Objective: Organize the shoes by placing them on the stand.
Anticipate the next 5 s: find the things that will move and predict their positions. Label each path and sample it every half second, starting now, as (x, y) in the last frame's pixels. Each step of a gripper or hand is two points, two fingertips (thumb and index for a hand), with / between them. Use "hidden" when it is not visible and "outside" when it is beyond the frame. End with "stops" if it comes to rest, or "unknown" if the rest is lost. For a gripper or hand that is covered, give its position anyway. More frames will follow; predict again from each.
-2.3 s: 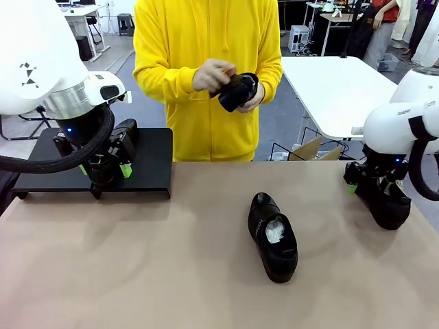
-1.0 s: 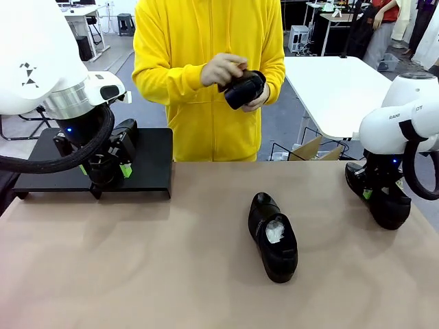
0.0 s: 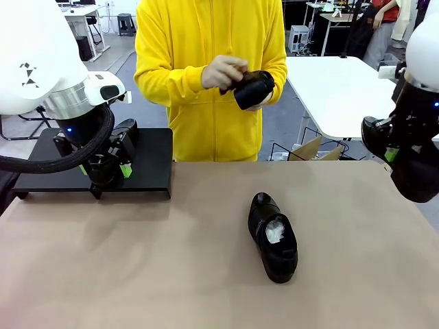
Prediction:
black leather shoe: (403, 158) (402, 165) (366, 183) (307, 209) (247, 236) (225, 242) (208, 249) (207, 255) stops
black leather shoe: (254, 89) (248, 88) hidden hidden hidden hidden (250, 107) hidden hidden (248, 102) (243, 97)
brown wooden shoe brush: (233, 80) (232, 76) (229, 80) (225, 91) (221, 101) (230, 100) (238, 100) hidden hidden (232, 98) hidden
hand on the left: (244, 69)/(247, 63) (238, 66)/(244, 62) outside outside outside outside (241, 86)/(251, 95) (244, 87)/(254, 94) (243, 88)/(252, 95) (237, 88)/(246, 93) (226, 94)/(235, 95)
hand on the right: (268, 86)/(248, 110) (263, 85)/(247, 109) outside outside outside outside (255, 86)/(263, 107) (254, 86)/(261, 103) (254, 86)/(262, 103) (255, 85)/(264, 102) (254, 82)/(264, 99)
robot's left gripper: (127, 173)/(91, 170) (127, 173)/(91, 170) (127, 173)/(91, 170) (123, 172)/(86, 170) (101, 168)/(62, 169) (106, 170)/(68, 170) stops
robot's right gripper: (392, 159)/(389, 159) (393, 166)/(390, 166) (376, 167)/(373, 167) (275, 178)/(272, 178) (230, 233)/(227, 233) (204, 241)/(201, 241) (196, 254)/(192, 254) (202, 257)/(181, 259) (211, 245)/(171, 247) (209, 248)/(169, 250) (209, 248)/(169, 250)

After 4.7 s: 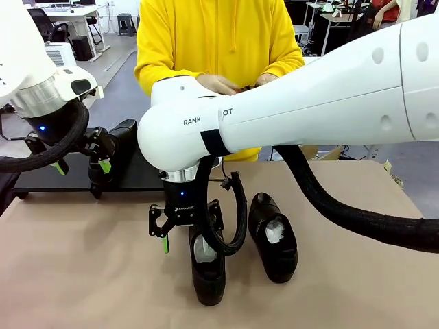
black leather shoe: (207, 255) (207, 255) (207, 255) (207, 255) (207, 255) (207, 255) (207, 255) (207, 255) (207, 255) (206, 255) (198, 237)
black leather shoe: (248, 102) hidden (270, 86) (267, 89) (269, 89) (271, 86) (270, 85) (272, 83) (275, 89) (278, 90) (285, 95)
brown wooden shoe brush: (232, 98) hidden (239, 80) (241, 80) (242, 78) (240, 75) (240, 73) (237, 76) (240, 84) (252, 82) (247, 90)
hand on the left: (233, 88)/(242, 93) outside (240, 69)/(244, 75) (244, 67)/(249, 70) (246, 65)/(251, 66) (244, 63)/(250, 63) (243, 60)/(250, 59) (244, 63)/(251, 62) (249, 72)/(255, 69) (262, 68)/(268, 66) (258, 78)/(264, 78)
hand on the right: (255, 85)/(264, 101) outside (283, 73)/(263, 100) (279, 73)/(259, 101) (278, 75)/(255, 105) (280, 74)/(251, 104) (280, 72)/(245, 97) (281, 70)/(251, 97) (281, 71)/(264, 109) (282, 71)/(275, 110) (292, 76)/(282, 114)
robot's left gripper: (106, 169)/(68, 170) (106, 169)/(68, 170) (106, 169)/(67, 170) (123, 183)/(84, 188) (153, 213)/(111, 221) (187, 243)/(144, 245) (208, 252)/(169, 257) (209, 267)/(170, 271) (200, 268)/(180, 270) (194, 269)/(192, 269) (188, 257)/(186, 257)
robot's right gripper: (209, 248)/(169, 250) (215, 242)/(174, 246) (302, 200)/(256, 207) (391, 234)/(341, 223) (400, 246)/(349, 229) stops

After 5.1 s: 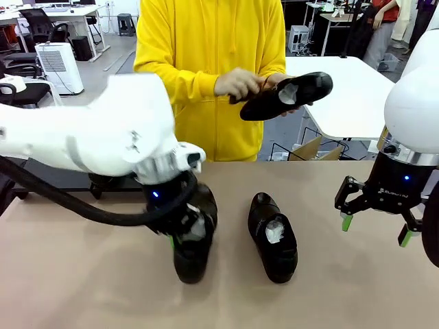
black leather shoe: (195, 232) (146, 180) (137, 157) (140, 143) (151, 141) (151, 142) (149, 148) (147, 152) stops
black leather shoe: (286, 96) (295, 98) (289, 90) (280, 84) (274, 90) (271, 99) (268, 100) (266, 100) (268, 94) (269, 89) (269, 89)
brown wooden shoe brush: (246, 92) (240, 96) (244, 89) (248, 79) (246, 78) (246, 85) (246, 86) (245, 87) (244, 87) (243, 87) (229, 92)
hand on the left: (256, 81)/(263, 82) (249, 84)/(256, 84) (249, 77)/(255, 82) (251, 68)/(256, 76) (254, 66)/(260, 62) (259, 72)/(265, 68) (259, 74)/(264, 69) (258, 76)/(263, 72) (253, 76)/(257, 79) (248, 76)/(251, 86) (231, 82)/(234, 96)
hand on the right: (294, 77)/(283, 114) (299, 79)/(287, 116) (292, 75)/(275, 103) (283, 71)/(262, 92) (280, 74)/(257, 103) (277, 80)/(265, 117) (276, 81)/(266, 117) (274, 81)/(265, 115) (275, 79)/(259, 110) (275, 77)/(254, 105) (273, 78)/(250, 103)
robot's left gripper: (181, 247)/(179, 247) (122, 188)/(120, 187) (125, 190)/(123, 189) (123, 159)/(121, 159) (139, 155)/(138, 155) (138, 154)/(137, 154) (140, 156)/(128, 157) (149, 146)/(121, 146) (145, 147)/(112, 147) (148, 146)/(116, 146) (146, 143)/(112, 142)

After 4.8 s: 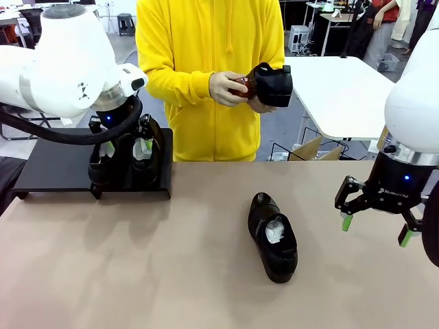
black leather shoe: (270, 85) (266, 96) (260, 103) (253, 109) (287, 150) (315, 214) (318, 235) (321, 238) stops
brown wooden shoe brush: (242, 87) (209, 100) (195, 107) (195, 109) (200, 112) (196, 113) (191, 116) (189, 115) (188, 114) (187, 112) (196, 112)
hand on the left: (245, 77)/(248, 90) (211, 89)/(213, 105) (197, 97)/(200, 113) (197, 100)/(200, 116) (202, 102)/(203, 120) (198, 104)/(195, 121) (193, 107)/(190, 124) (191, 106)/(192, 123) (190, 105)/(193, 122) (188, 104)/(191, 121) (198, 104)/(199, 120)
hand on the right: (276, 76)/(250, 101) (270, 80)/(249, 106) (266, 86)/(250, 110) (263, 93)/(250, 113) (289, 133)/(285, 150) (309, 192)/(326, 200) (306, 208)/(330, 214) (275, 178)/(288, 184) (249, 153)/(253, 160) (246, 152)/(250, 158) (254, 153)/(257, 160)
robot's left gripper: (149, 146)/(117, 145) (127, 148)/(91, 147) (88, 143)/(60, 147) (100, 149)/(71, 151) stops
robot's right gripper: (398, 243)/(347, 228) (398, 243)/(347, 228) (398, 244)/(347, 228) (353, 206)/(306, 206) (317, 181)/(279, 188) (363, 237)/(320, 242) (383, 266)/(338, 271) (385, 264)/(339, 267) (383, 265)/(338, 270) (357, 243)/(312, 251) (293, 222)/(254, 231)

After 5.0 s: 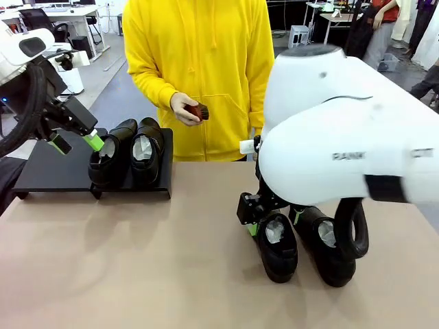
black leather shoe: (273, 237) (273, 237) (273, 237) (273, 237) (273, 237) (273, 237) (252, 236) (225, 234) (197, 241) (176, 258) (174, 264)
brown wooden shoe brush: (196, 112) (202, 114) (204, 115) (204, 116) (206, 116) (206, 116) (206, 117) (206, 117) (206, 118) hidden hidden
hand on the left: (198, 104)/(199, 120) (204, 106)/(204, 123) (206, 107)/(204, 124) (206, 107)/(206, 124) (208, 107)/(206, 124) (208, 107)/(207, 124) (208, 108)/(207, 125) (208, 109)/(207, 126) stops
hand on the right: (254, 153)/(257, 160) (261, 156)/(265, 163) (263, 158)/(268, 164) (263, 159)/(268, 164) (263, 159)/(268, 164) (263, 159)/(268, 164) outside outside outside outside outside
robot's right gripper: (293, 222)/(254, 231) (304, 221)/(267, 226) (304, 222)/(271, 223) (306, 231)/(276, 232) (300, 240)/(270, 240) (292, 244)/(277, 243) (286, 243)/(285, 243) (267, 232)/(265, 232) (209, 256)/(207, 256) (190, 260)/(187, 261) (193, 264)/(176, 264)

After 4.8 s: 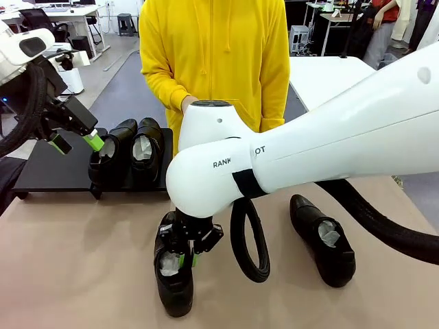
robot's left gripper: (98, 147)/(69, 149) (98, 147)/(69, 149) (98, 147)/(69, 149) (98, 147)/(69, 149) (98, 147)/(69, 149) (119, 165)/(87, 168) (140, 171)/(105, 177) (173, 192)/(132, 201) (200, 228)/(158, 238) (216, 248)/(175, 254) (225, 256)/(185, 265)
robot's right gripper: (191, 264)/(182, 264) (198, 263)/(169, 262) (206, 263)/(165, 261) (205, 262)/(164, 261) (227, 242)/(186, 241) (315, 224)/(272, 204) (345, 233)/(306, 202) (340, 231)/(300, 202) stops

